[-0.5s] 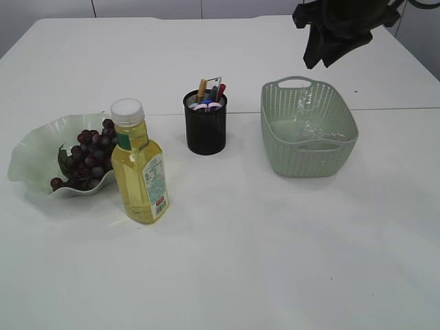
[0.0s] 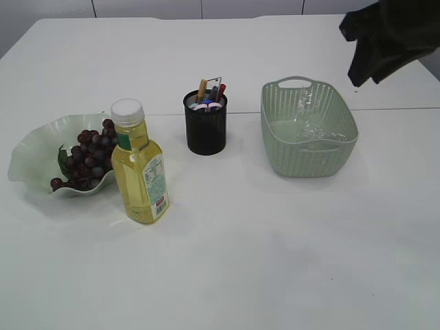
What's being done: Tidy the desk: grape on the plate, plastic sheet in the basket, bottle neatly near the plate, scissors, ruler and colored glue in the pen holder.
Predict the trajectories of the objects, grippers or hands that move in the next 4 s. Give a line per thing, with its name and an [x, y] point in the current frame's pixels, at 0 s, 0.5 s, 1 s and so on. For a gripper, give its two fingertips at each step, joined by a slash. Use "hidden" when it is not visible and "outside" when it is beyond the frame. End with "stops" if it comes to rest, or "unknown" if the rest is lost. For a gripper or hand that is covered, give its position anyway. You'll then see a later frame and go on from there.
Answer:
robot's right gripper: [355, 81]/[372, 78] [433, 129]/outside outside outside stops

